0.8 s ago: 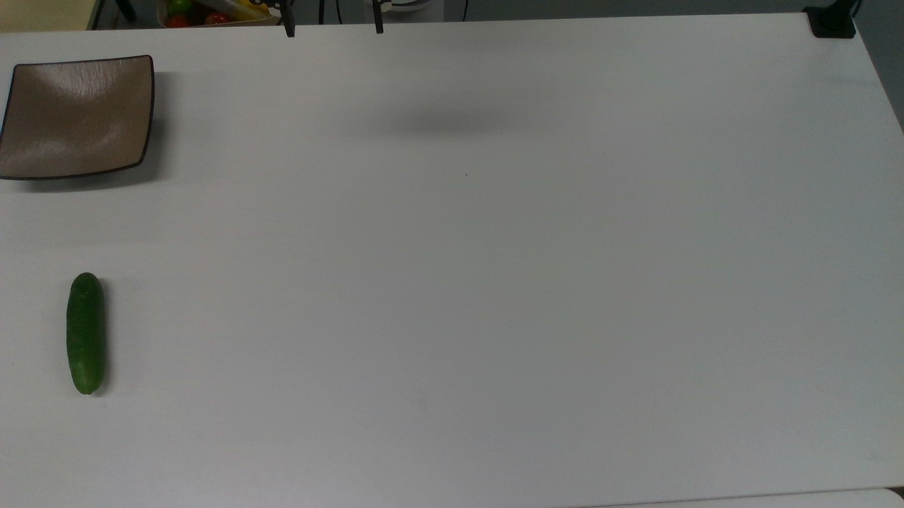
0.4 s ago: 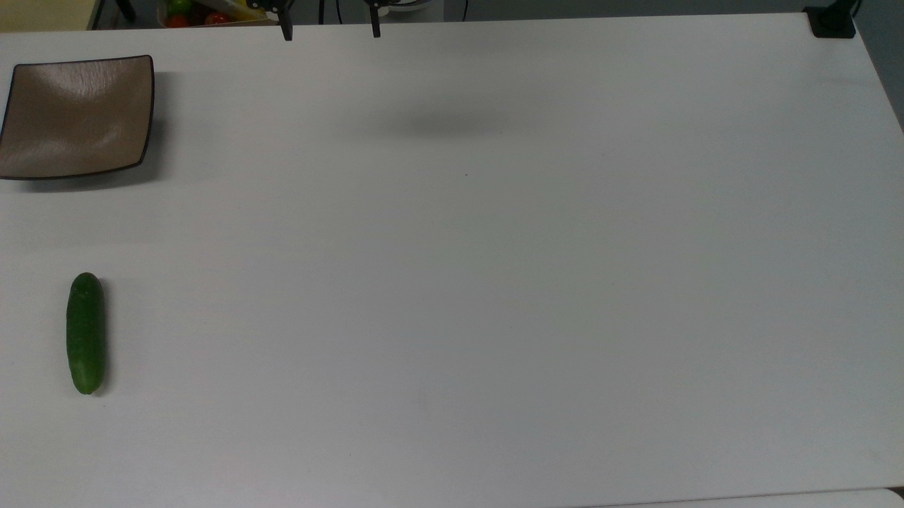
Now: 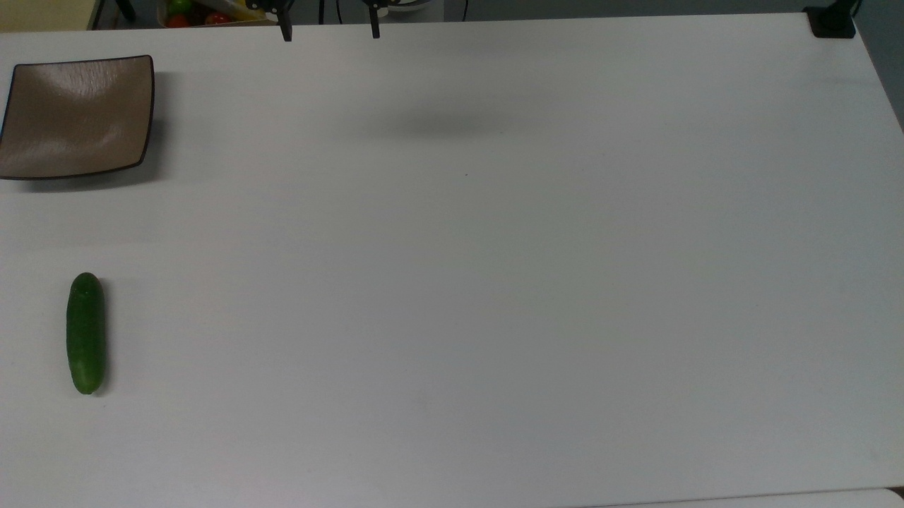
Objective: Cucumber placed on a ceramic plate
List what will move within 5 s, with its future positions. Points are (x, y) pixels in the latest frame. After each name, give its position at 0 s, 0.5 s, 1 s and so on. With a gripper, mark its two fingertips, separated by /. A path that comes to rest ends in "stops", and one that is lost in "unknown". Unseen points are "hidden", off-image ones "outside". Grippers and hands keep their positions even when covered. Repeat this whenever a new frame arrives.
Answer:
gripper: (291, 38)/(370, 35) (281, 36)/(360, 35) (229, 51)/(308, 50) (152, 127)/(234, 132) (42, 196)/(124, 212) (0, 253)/(76, 273) (20, 292)/(91, 310) (43, 312)/(110, 329) (54, 322)/(116, 337) (67, 331)/(97, 339) (65, 331)/(96, 338)

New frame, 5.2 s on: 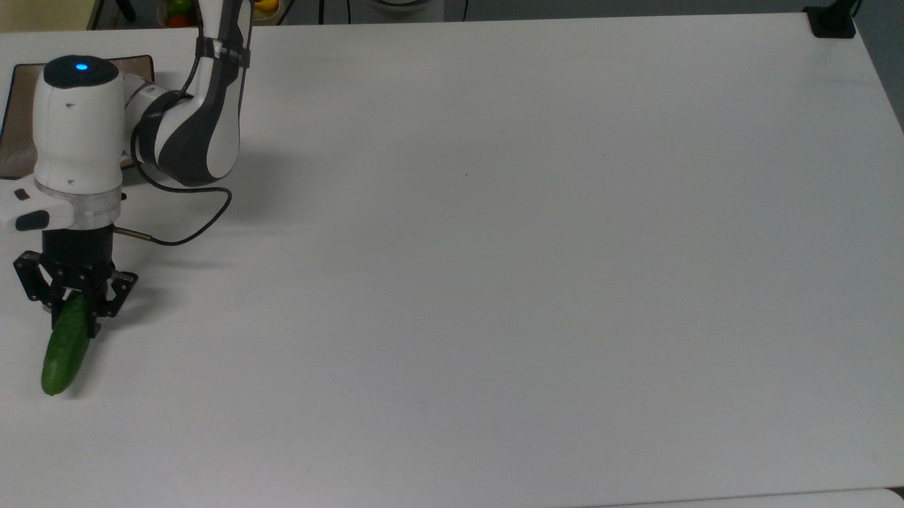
green cucumber: (69, 334) (25, 288) (67, 192) (100, 135) (92, 111) (92, 115) (89, 115) (88, 114) (92, 120) (103, 117) (100, 118)
gripper: (56, 329)/(88, 336) (11, 278)/(48, 287) (54, 172)/(91, 179) (101, 117)/(135, 121) (83, 99)/(114, 97) (88, 112)/(116, 109) (84, 112)/(111, 109) (82, 111)/(111, 108) (69, 108)/(119, 103) (40, 29)/(108, 21) outside

